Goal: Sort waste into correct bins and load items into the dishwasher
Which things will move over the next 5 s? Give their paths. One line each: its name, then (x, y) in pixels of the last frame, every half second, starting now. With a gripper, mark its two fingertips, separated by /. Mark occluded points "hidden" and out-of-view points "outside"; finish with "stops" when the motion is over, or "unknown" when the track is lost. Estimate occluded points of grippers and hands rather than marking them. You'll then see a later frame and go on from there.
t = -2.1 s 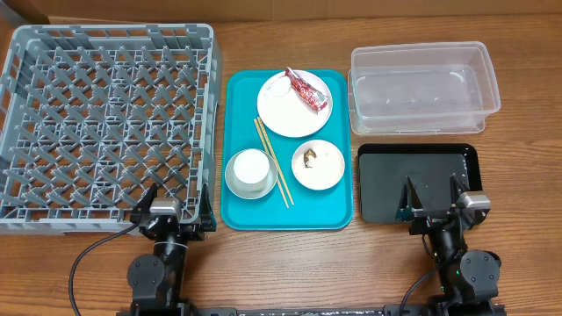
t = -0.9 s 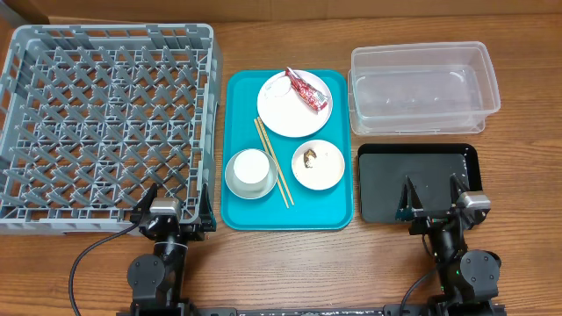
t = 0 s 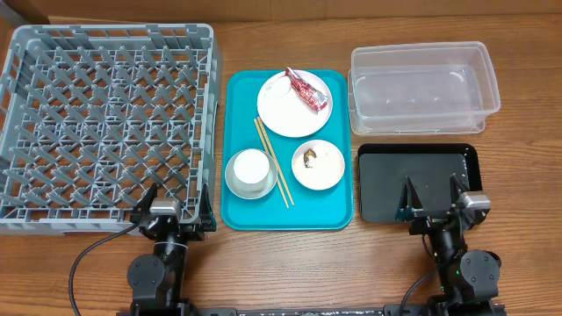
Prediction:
robot's right gripper: (406, 178)/(451, 176) (407, 178)/(451, 176) (406, 178)/(449, 178) (406, 167)/(449, 169) (385, 145)/(429, 147) (377, 117)/(420, 119) (353, 109)/(395, 105) (301, 79)/(343, 64) (295, 93)/(325, 81) (300, 111)/(320, 103) (314, 108)/(314, 108)

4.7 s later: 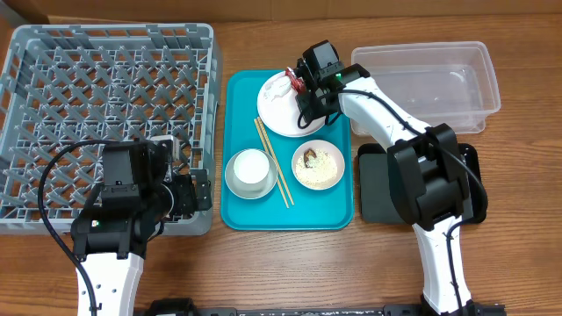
red wrapper: (305, 90) (312, 92) (357, 48) (383, 37) (385, 63) (387, 89) (387, 99) (387, 99) (387, 99) (387, 99) (393, 105)
robot's right gripper: (304, 110)/(317, 104) (316, 113)/(316, 113) (339, 61)/(339, 61) (375, 64)/(394, 71) (330, 58)/(359, 64) (265, 57)/(298, 54) (265, 81)/(297, 77) (280, 98)/(291, 96) (295, 108)/(295, 108) (360, 68)/(361, 68) (382, 77)/(407, 86)

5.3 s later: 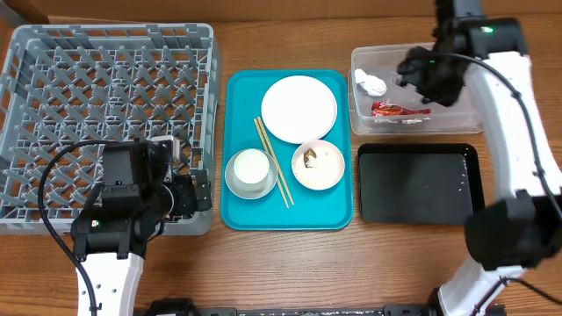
pale pink bowl: (318, 164) (318, 164) (318, 164) (318, 164) (318, 164) (322, 164) (332, 160) (357, 156) (387, 161) (393, 170) (404, 161)
white rice: (317, 167) (317, 167) (317, 167) (317, 167) (317, 167) (321, 167) (332, 163) (358, 160) (393, 165) (404, 185) (409, 193)
brown food scrap: (309, 158) (309, 158) (309, 158) hidden hidden hidden hidden hidden (390, 157) hidden (422, 174)
robot's right gripper: (400, 85)/(427, 96) (405, 126)/(434, 137) (346, 144)/(376, 145) (286, 168)/(304, 163) (289, 173)/(304, 170) (298, 174)/(298, 173) (302, 172)/(302, 172) (342, 144)/(342, 144) (374, 152)/(375, 152) (393, 154)/(393, 154) (414, 141)/(414, 142)

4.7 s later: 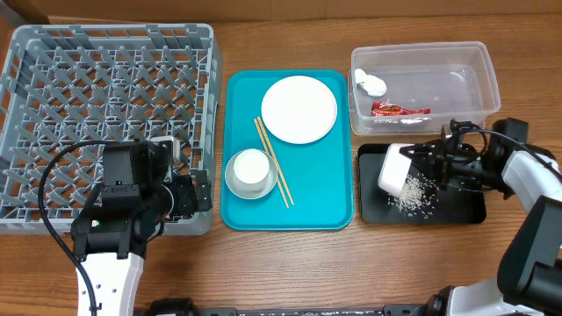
pale pink bowl: (395, 169) (410, 155) (420, 156) (409, 162) (380, 145) (356, 153) (332, 161) (312, 166) stops
robot's right gripper: (401, 151)/(401, 151) (424, 139)/(424, 139) (445, 135)/(445, 135) (417, 143)/(417, 143) (369, 134)/(369, 134) (309, 140)/(309, 140) (296, 165)/(297, 165) (288, 171)/(299, 168) (265, 153)/(281, 148) (266, 172)/(274, 170) (278, 167)/(278, 167)

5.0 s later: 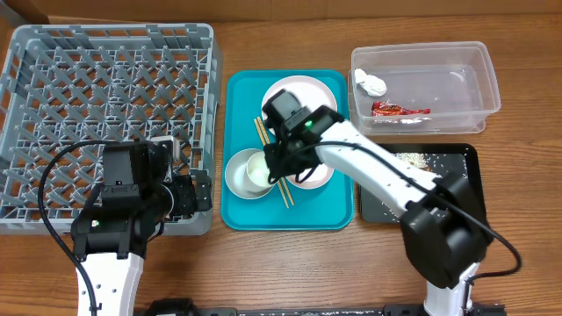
white cup: (262, 170) (297, 111) (281, 122) (266, 132) (262, 135) (260, 136) (251, 131) (239, 124) (204, 131) (148, 152) (126, 164)
robot's left gripper: (164, 187)/(209, 183) (179, 171)/(221, 170) (231, 134)/(257, 150) (250, 128)/(261, 163) (257, 132)/(266, 169) (257, 131)/(265, 164) (257, 133)/(264, 158) (251, 129)/(263, 148) (191, 147)/(215, 149) (118, 173)/(147, 164) (116, 184)/(143, 173)
robot's right gripper: (278, 167)/(278, 167) (316, 115)/(316, 115) (289, 133)/(289, 133) (281, 138)/(281, 138) (280, 139)/(280, 139) (278, 141)/(278, 142) (278, 141)/(278, 141) (282, 135)/(283, 136) (348, 110)/(356, 113) (392, 135)/(404, 138) (396, 136)/(408, 138)

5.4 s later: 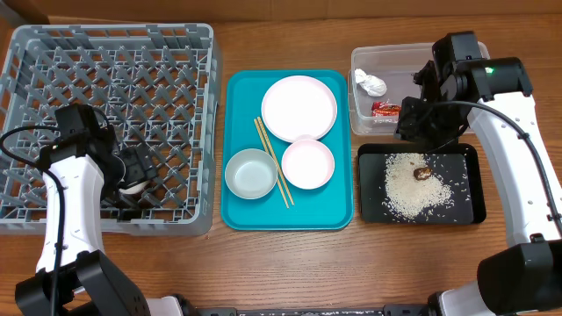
grey bowl: (251, 174) (251, 174) (251, 174) (251, 174) (251, 174) hidden hidden (174, 99) (171, 106) (165, 118) (155, 133)
robot's left gripper: (113, 188)/(153, 171) (123, 149)/(164, 133) (218, 142)/(259, 150) (258, 175)/(287, 188) (265, 193)/(274, 198) (269, 181)/(269, 181) (229, 117)/(229, 117) (185, 104)/(185, 104) (177, 106)/(177, 106) (163, 112)/(163, 112) (141, 140)/(153, 121)

